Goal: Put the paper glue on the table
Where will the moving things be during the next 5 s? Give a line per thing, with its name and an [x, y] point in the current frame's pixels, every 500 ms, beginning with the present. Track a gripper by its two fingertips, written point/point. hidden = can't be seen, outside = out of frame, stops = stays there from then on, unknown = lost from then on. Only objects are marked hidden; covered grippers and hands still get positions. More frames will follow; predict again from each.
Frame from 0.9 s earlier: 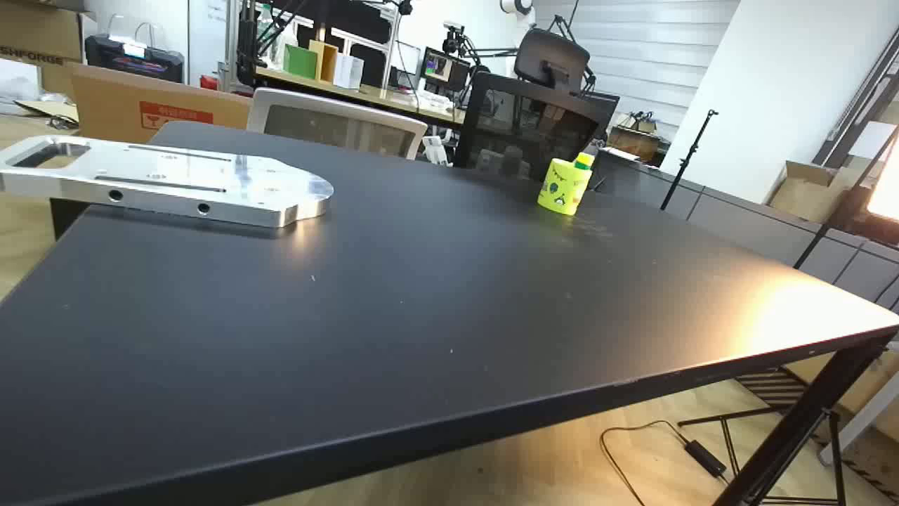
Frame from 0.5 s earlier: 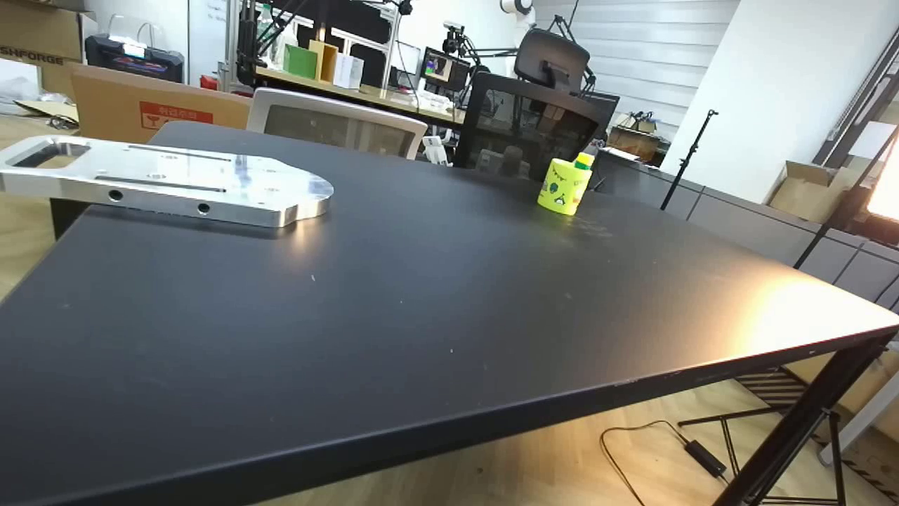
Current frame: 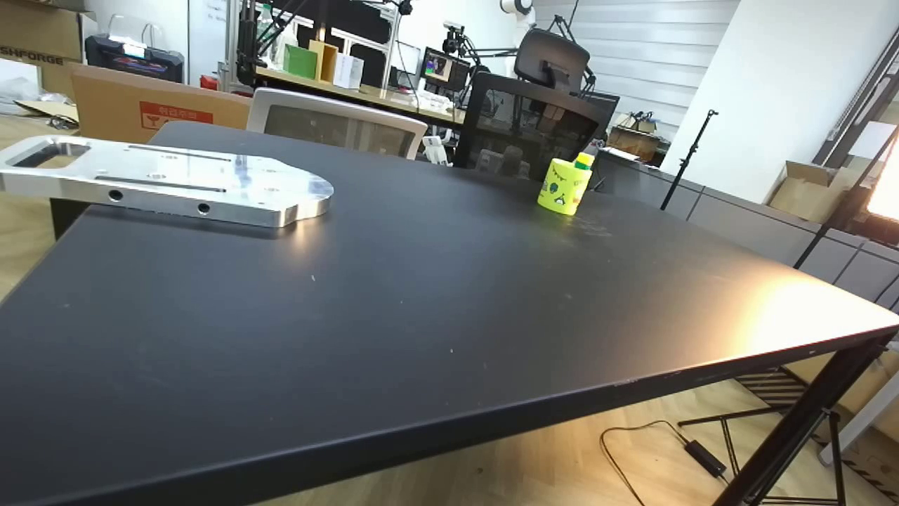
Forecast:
gripper: outside outside [834, 48]/[821, 30] [798, 59]/[777, 44] [776, 59]/[755, 46] [688, 74]/[665, 65] [634, 96]/[610, 88] [609, 130]/[585, 123] [600, 150]/[577, 144] [592, 165]/[575, 161] [586, 161]/[577, 158]

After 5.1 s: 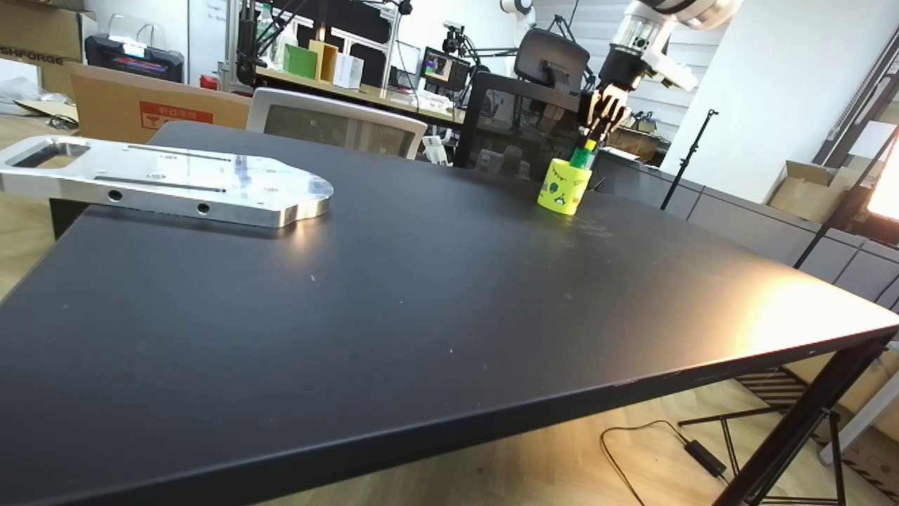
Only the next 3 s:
green and yellow glue stick: [577, 169] [616, 105] [664, 110] [663, 172] [652, 207] [645, 225] [646, 229]
gripper: [588, 150]/[579, 147] [626, 85]/[617, 81] [677, 88]/[669, 83] [677, 148]/[669, 146] [663, 183]/[655, 181] [656, 202]/[648, 201] [660, 197]/[646, 194]

